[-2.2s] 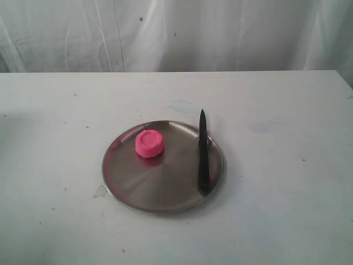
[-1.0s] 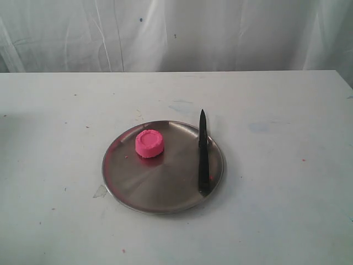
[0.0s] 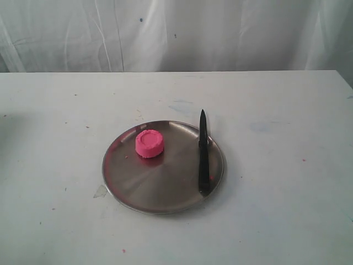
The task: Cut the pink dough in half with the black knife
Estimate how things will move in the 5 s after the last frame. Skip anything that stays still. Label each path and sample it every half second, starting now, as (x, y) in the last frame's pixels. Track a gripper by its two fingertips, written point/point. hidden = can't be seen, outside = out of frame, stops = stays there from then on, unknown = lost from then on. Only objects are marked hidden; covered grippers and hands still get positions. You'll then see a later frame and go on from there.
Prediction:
black knife: (204, 152) (204, 152) (204, 152) (204, 152) (204, 152) (203, 152) (202, 153) (199, 153) (197, 151) (195, 150) (192, 150)
robot's right gripper: outside (233, 77)/(233, 77) (222, 103)/(235, 107) (204, 139)/(220, 142) (194, 149)/(210, 150) (192, 154)/(208, 155) (195, 159)/(209, 160) (187, 161)/(204, 162) (190, 162)/(200, 162) (190, 160)/(199, 160) (189, 159)/(198, 159)

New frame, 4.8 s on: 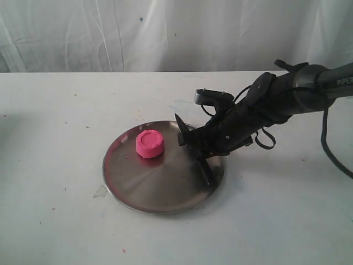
black knife: (195, 151) (189, 149) (200, 150) (198, 131) (185, 133) (168, 140) (149, 157) (135, 164) (128, 166) (128, 166) (132, 167)
robot's left gripper: outside outside outside outside outside outside/(6, 198) (42, 147)/(59, 164) (78, 169)/(85, 192) (90, 156)/(97, 173) (104, 167)/(108, 178) (106, 172)/(108, 176)
robot's right gripper: (191, 156)/(200, 156) (185, 154)/(194, 153) (198, 157)/(206, 153) (196, 138)/(204, 134) (187, 145)/(194, 138) (177, 152)/(180, 139) (175, 166)/(173, 151) (168, 159)/(164, 144) (161, 162)/(157, 146) stops

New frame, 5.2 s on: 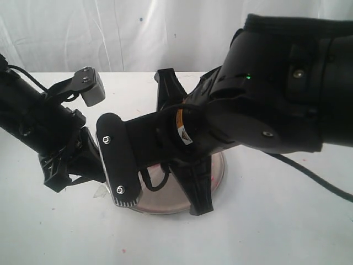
black knife: (133, 167) (128, 172) (125, 175) (125, 175) (125, 173) (125, 173) (125, 173) (125, 173) (125, 174) (137, 159) (151, 141)
robot's left gripper: (106, 172)/(108, 176) (107, 166)/(108, 168) (105, 167)/(106, 169) (105, 166)/(106, 168) (105, 164)/(106, 166) (105, 164)/(106, 166) (105, 164)/(106, 166) (103, 166)/(104, 168) (104, 165)/(105, 167) (104, 163)/(105, 165) (100, 140)/(112, 156)
robot's right gripper: (162, 160)/(158, 145) (162, 167)/(161, 146) (173, 163)/(178, 146) (166, 187)/(170, 169) (154, 200)/(159, 177) (151, 199)/(156, 177) (146, 200)/(152, 179) (146, 197)/(150, 185) (148, 202)/(152, 186) (151, 197)/(154, 185) (166, 173)/(170, 165)

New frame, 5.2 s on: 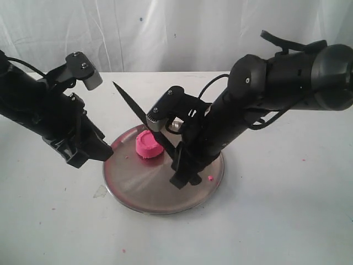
black knife: (157, 134) (148, 137) (148, 135) (151, 133) (163, 128) (166, 131) (168, 138) (173, 142) (175, 146) (173, 149) (173, 149)
robot's left gripper: (99, 140)/(112, 156) (105, 96)/(106, 97) (124, 85)/(125, 86) (129, 105)/(131, 105) (130, 112)/(132, 113) (125, 98)/(127, 99) (123, 115)/(129, 117) (124, 122)/(130, 124) (123, 120)/(129, 122) (127, 116)/(133, 117) (136, 115)/(138, 116)
robot's right gripper: (173, 171)/(178, 163) (175, 173)/(180, 165) (170, 172)/(175, 164) (168, 157)/(173, 149) (179, 140)/(185, 132) (183, 148)/(189, 141) (185, 153)/(190, 145) (188, 154)/(193, 147) (189, 163)/(194, 157) stops

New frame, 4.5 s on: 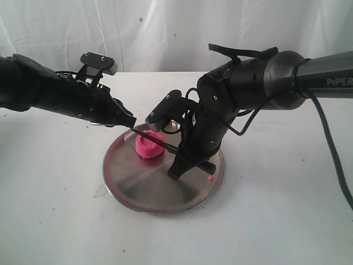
robot's left gripper: (127, 116)/(133, 117) (136, 115)/(138, 116) (133, 116)/(135, 116) (134, 120)/(135, 120) (136, 119)/(137, 119) (137, 121)/(139, 121) (140, 128)/(141, 128) (140, 128)/(141, 128) (141, 133)/(142, 133) stops
robot's right gripper: (188, 164)/(193, 157) (188, 164)/(193, 157) (188, 165)/(194, 158) (188, 164)/(193, 158) (187, 169)/(192, 163) (187, 169)/(192, 163) (187, 167)/(192, 161) (188, 173)/(193, 166) (188, 167)/(193, 161) (188, 175)/(193, 168) (188, 169)/(193, 162)

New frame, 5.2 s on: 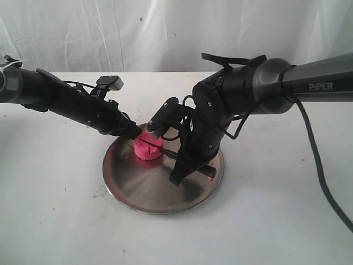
black knife: (172, 155) (172, 158) (171, 157) (173, 160) (177, 162) (179, 162) (180, 162) (170, 159) (173, 159) (180, 150) (175, 136)
robot's left gripper: (141, 136)/(142, 136) (141, 136)/(142, 136) (141, 138)/(142, 138) (133, 125)/(134, 125) (133, 126)/(134, 127) (134, 127)/(134, 127) (134, 127)/(135, 127) (134, 127)/(135, 127) (134, 127)/(135, 127) (134, 128)/(135, 128) (132, 109)/(133, 109)
robot's right gripper: (188, 169)/(193, 162) (188, 175)/(193, 169) (187, 169)/(192, 162) (188, 174)/(193, 168) (191, 173)/(196, 166) (192, 174)/(197, 167) (203, 179)/(207, 172) (189, 172)/(193, 165) (190, 174)/(195, 167) (199, 165)/(204, 159) (187, 145)/(193, 139)

